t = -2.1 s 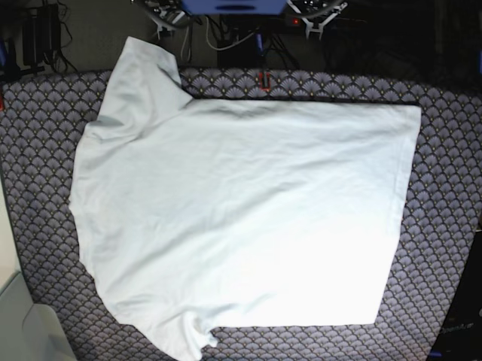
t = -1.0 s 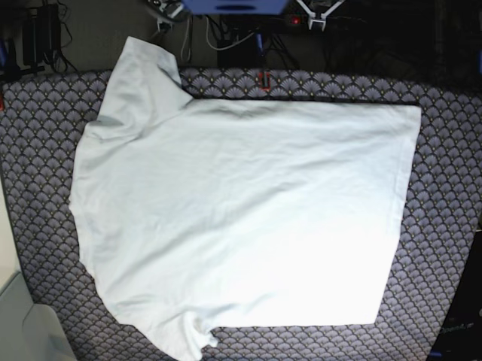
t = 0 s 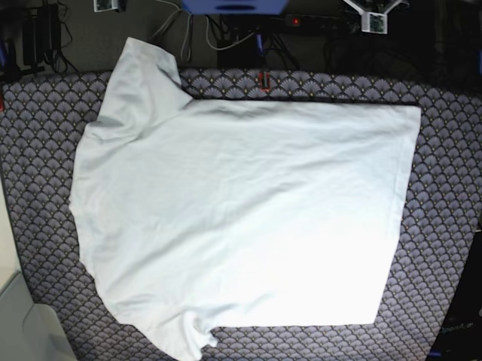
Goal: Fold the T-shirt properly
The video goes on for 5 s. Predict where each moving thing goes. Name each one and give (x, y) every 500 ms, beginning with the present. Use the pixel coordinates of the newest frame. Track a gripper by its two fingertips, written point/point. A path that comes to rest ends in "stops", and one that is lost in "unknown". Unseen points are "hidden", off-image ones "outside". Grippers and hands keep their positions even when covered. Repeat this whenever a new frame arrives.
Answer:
robot's left gripper: (348, 31)/(348, 31) (370, 51)/(358, 49) (405, 87)/(394, 87) (429, 91)/(417, 92) (430, 92)/(419, 93) (430, 92)/(419, 93) (431, 103)/(420, 104) (425, 122)/(414, 124) (425, 111)/(413, 116) (422, 115)/(411, 121) (410, 118)/(398, 123)
robot's right gripper: (124, 9)/(123, 9) (119, 42)/(107, 44) (124, 77)/(102, 80) (135, 94)/(113, 94) (116, 99)/(98, 98) (123, 86)/(105, 84) (136, 87)/(120, 86) (133, 84)/(132, 84) stops

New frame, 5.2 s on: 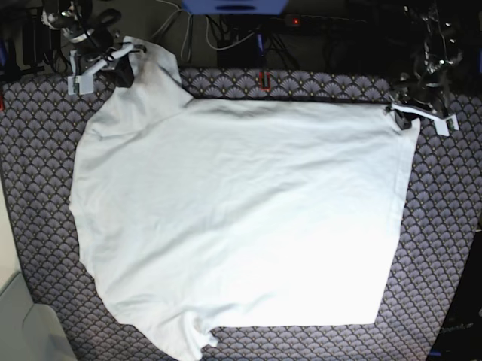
white T-shirt: (232, 206) (232, 206) (231, 206) (230, 216) (229, 233) (226, 251) (225, 255) stops
robot's left gripper: (411, 118)/(399, 124) (405, 120)/(404, 121) (403, 123)/(401, 124) (405, 145)/(403, 146) (409, 189)/(407, 190) (400, 224)/(398, 225) (394, 243)/(392, 243) (391, 259)/(389, 259) (392, 257)/(390, 258) (393, 254)/(391, 255) (400, 259)/(386, 262)
robot's right gripper: (130, 84)/(129, 84) (127, 83)/(126, 83) (121, 93)/(119, 93) (115, 126)/(113, 126) (105, 165)/(103, 165) (97, 209)/(95, 209) (102, 236)/(100, 237) (114, 246)/(113, 247) (116, 256)/(115, 257) (117, 256)/(116, 256) (123, 254)/(109, 258)

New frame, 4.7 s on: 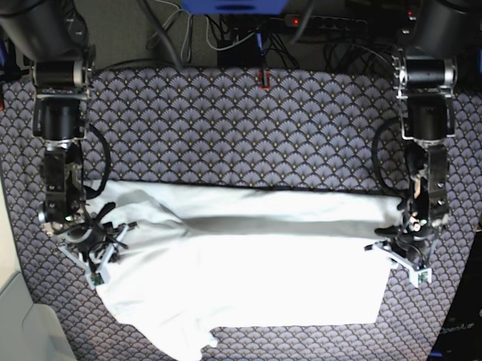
robot's left gripper: (393, 258)/(391, 259) (407, 258)/(379, 265) (408, 222)/(377, 228) (373, 218)/(370, 218) (376, 229)/(375, 229) (359, 233)/(359, 233) (349, 230)/(349, 229) (354, 222)/(354, 222) (343, 225)/(343, 225) (342, 228)/(342, 228) (347, 253)/(346, 253)
robot's right gripper: (117, 256)/(116, 256) (122, 253)/(103, 259) (139, 208)/(119, 217) (182, 207)/(177, 210) (189, 217)/(188, 218) (206, 212)/(205, 213) (207, 220)/(206, 221) (221, 211)/(220, 212) (222, 220)/(221, 221) (220, 224)/(219, 224) (203, 272)/(202, 273)

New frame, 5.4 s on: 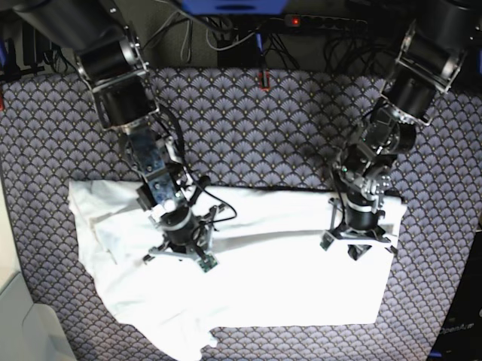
robot's left gripper: (356, 261)/(356, 261) (335, 231)/(335, 230) (340, 234)/(340, 233) (341, 300)/(341, 299) (344, 256)/(344, 256) (335, 246)/(335, 246) (333, 267)/(333, 267) (347, 272)/(346, 272) (355, 244)/(355, 243) (365, 255)/(365, 255) (378, 246)/(378, 246)
robot's right gripper: (201, 255)/(200, 256) (218, 240)/(217, 241) (216, 239)/(215, 240) (198, 238)/(197, 239) (189, 238)/(188, 239) (189, 233)/(188, 234) (186, 227)/(185, 228) (183, 223)/(182, 224) (182, 212)/(181, 213) (167, 211)/(166, 212) (125, 210)/(123, 211)

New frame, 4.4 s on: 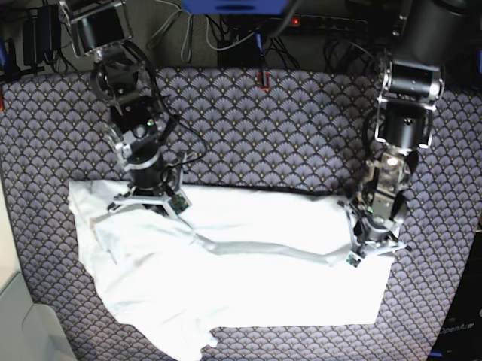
white T-shirt: (225, 259) (225, 259) (225, 259) (225, 259) (225, 259) (225, 259) (225, 259) (225, 259) (225, 259) (225, 252) (225, 226)
robot's left gripper: (365, 239)/(364, 239) (379, 268)/(379, 268) (407, 220)/(390, 213) (399, 214)/(380, 207) (423, 212)/(403, 209) (410, 214)/(391, 212) (392, 212)/(389, 212) (390, 212)/(389, 212) (391, 212)/(390, 212) (396, 198)/(395, 198) (410, 168)/(410, 168)
robot's right gripper: (168, 214)/(166, 214) (131, 213)/(130, 214) (119, 206)/(107, 212) (121, 204)/(110, 211) (89, 198)/(77, 204) (82, 193)/(71, 199) (78, 196)/(67, 202) (83, 184)/(72, 190) (91, 183)/(80, 188) (85, 174)/(83, 176) (76, 136)/(74, 138)

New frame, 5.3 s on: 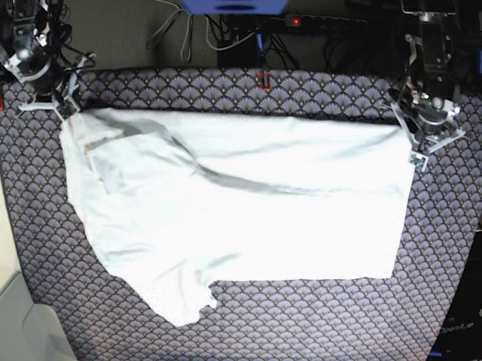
white T-shirt: (228, 202) (231, 187) stops
robot's left gripper: (420, 136)/(419, 136) (431, 104)/(431, 104) (432, 101)/(431, 101) (462, 146)/(446, 141) (459, 243)/(443, 243) (395, 289)/(380, 287) (390, 284)/(375, 283) (385, 259)/(371, 257) (395, 266)/(382, 267) (408, 260)/(394, 262) (402, 250)/(388, 252)
robot's right gripper: (78, 110)/(76, 112) (83, 85)/(81, 87) (85, 82)/(83, 84) (51, 92)/(34, 102) (80, 199)/(63, 211) (106, 250)/(91, 259) (110, 235)/(95, 243) (123, 232)/(114, 237) (121, 233)/(119, 234) stops

